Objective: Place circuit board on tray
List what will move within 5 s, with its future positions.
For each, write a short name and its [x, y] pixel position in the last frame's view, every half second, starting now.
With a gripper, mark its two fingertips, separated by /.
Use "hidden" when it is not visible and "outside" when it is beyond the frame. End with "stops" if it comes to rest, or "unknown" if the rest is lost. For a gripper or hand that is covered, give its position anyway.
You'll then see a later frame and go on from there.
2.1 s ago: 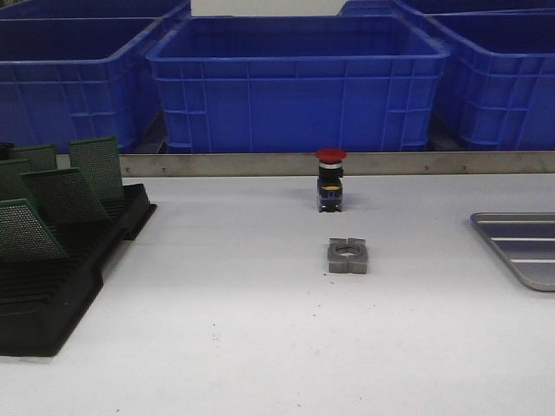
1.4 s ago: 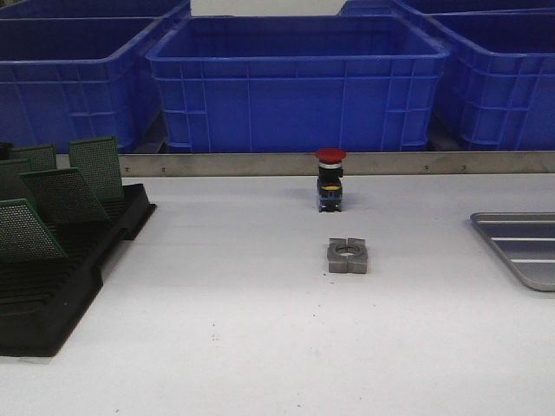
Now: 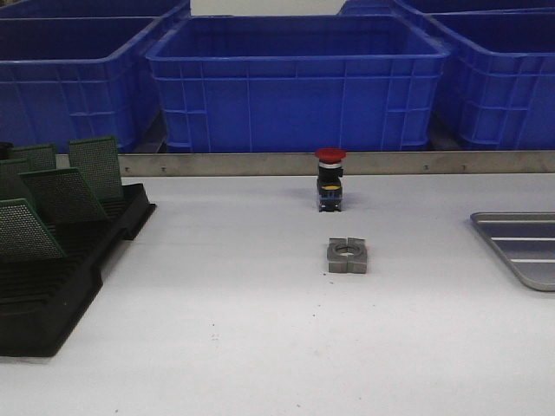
green perforated circuit board: hidden hidden hidden hidden [69, 140] [220, 56] [296, 59] [294, 57] [294, 57] stops
left gripper: outside outside outside outside outside [218, 63]/[211, 57] [293, 69]/[284, 62] [292, 67]/[283, 61] [292, 67]/[284, 61] [293, 67]/[285, 61] [299, 68]/[290, 64]
right gripper: outside outside outside outside outside outside outside outside outside [373, 133]/[387, 91] [321, 106]/[334, 89]

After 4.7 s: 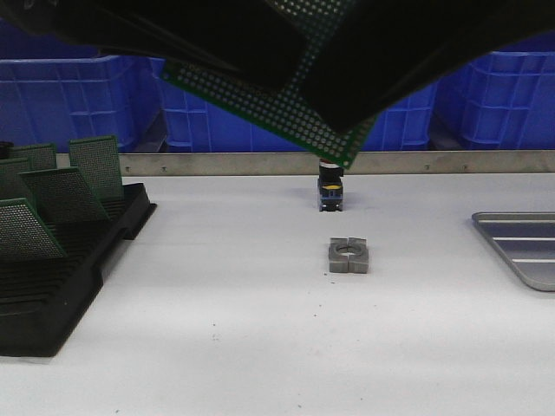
green perforated circuit board: [294, 56] [302, 55] [441, 135] [552, 206] [551, 234] [550, 244] stops
green perforated circuit board: [19, 231] [19, 231] [19, 231] [19, 231] [19, 231] [19, 231] [19, 231] [19, 231] [61, 182] [119, 111] [180, 33]
left gripper: [294, 67]/[285, 61] [302, 69]/[293, 66] [301, 69]/[288, 72] [301, 69]/[284, 76] [285, 86]/[271, 78] [145, 130]/[118, 168] [52, 181]/[25, 231] [40, 230]/[30, 236] [87, 171]/[80, 173] [141, 88]/[134, 89] [191, 7]/[184, 3]
right gripper: [319, 113]/[338, 85] [323, 101]/[331, 92] outside outside [550, 193]/[553, 205] [548, 186]/[553, 208] [550, 185]/[553, 208] [550, 185]/[553, 208] [531, 132]/[549, 139] [434, 82]/[455, 88] [286, 42]/[304, 62]

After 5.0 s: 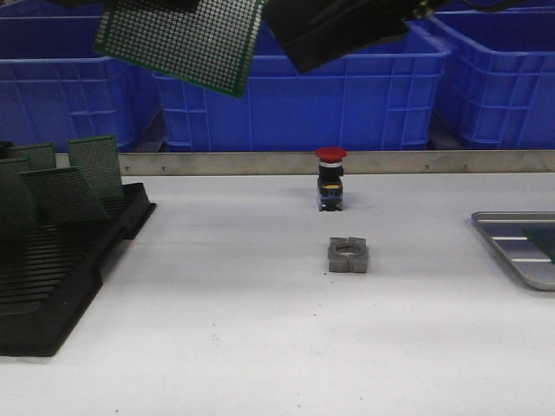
green perforated circuit board: [180, 33] [179, 34] [269, 85] [407, 162] [491, 211] [540, 243] [542, 250] stops
left gripper: [191, 7]/[184, 3] [181, 2]/[179, 12] [183, 4]/[180, 19] [189, 10]/[184, 23] [189, 10]/[184, 23] [188, 6]/[184, 17] outside outside outside outside outside
right gripper: [286, 42]/[304, 62] [229, 45]/[240, 54] [292, 95]/[300, 99] [419, 162]/[429, 168] [486, 176]/[509, 193] [529, 177]/[553, 201] [546, 140]/[553, 165] outside outside outside outside

